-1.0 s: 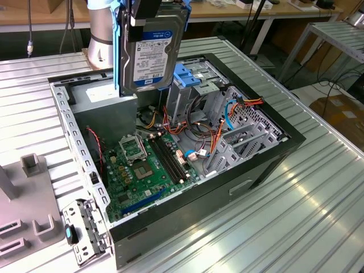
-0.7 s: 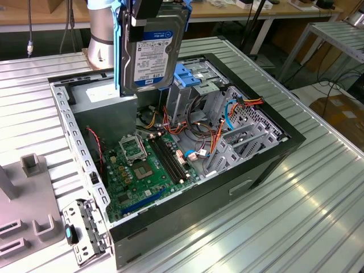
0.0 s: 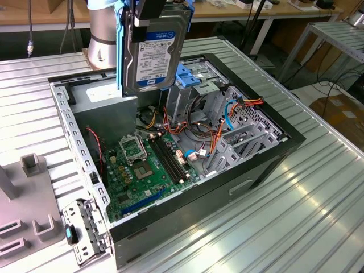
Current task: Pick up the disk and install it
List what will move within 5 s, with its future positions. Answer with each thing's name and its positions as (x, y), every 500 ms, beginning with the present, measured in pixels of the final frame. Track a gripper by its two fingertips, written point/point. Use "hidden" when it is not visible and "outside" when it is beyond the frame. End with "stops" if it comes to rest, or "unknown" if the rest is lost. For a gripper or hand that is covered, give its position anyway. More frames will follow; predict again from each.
hard disk in blue caddy: (153, 50) (154, 50) (156, 51) (157, 51) (157, 52) (158, 53) (159, 53) (160, 54) (161, 55) stops
gripper: (132, 31)/(140, 41) (134, 31)/(141, 41) (135, 32)/(143, 42) (136, 32)/(143, 42) (137, 33)/(145, 43) (138, 34)/(145, 44) (139, 34)/(146, 44) (140, 35)/(147, 45) (141, 35)/(148, 46) stops

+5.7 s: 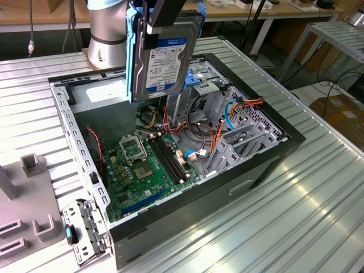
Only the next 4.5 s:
hard disk in blue caddy: (164, 57) (165, 58) (165, 58) (166, 59) (167, 60) (168, 60) (169, 61) (169, 62) stops
gripper: (144, 38)/(152, 48) (144, 38)/(152, 49) (145, 39)/(153, 49) (146, 40)/(154, 50) (147, 40)/(155, 51) (148, 41)/(156, 52) (148, 42)/(157, 53) (150, 43)/(158, 54) stops

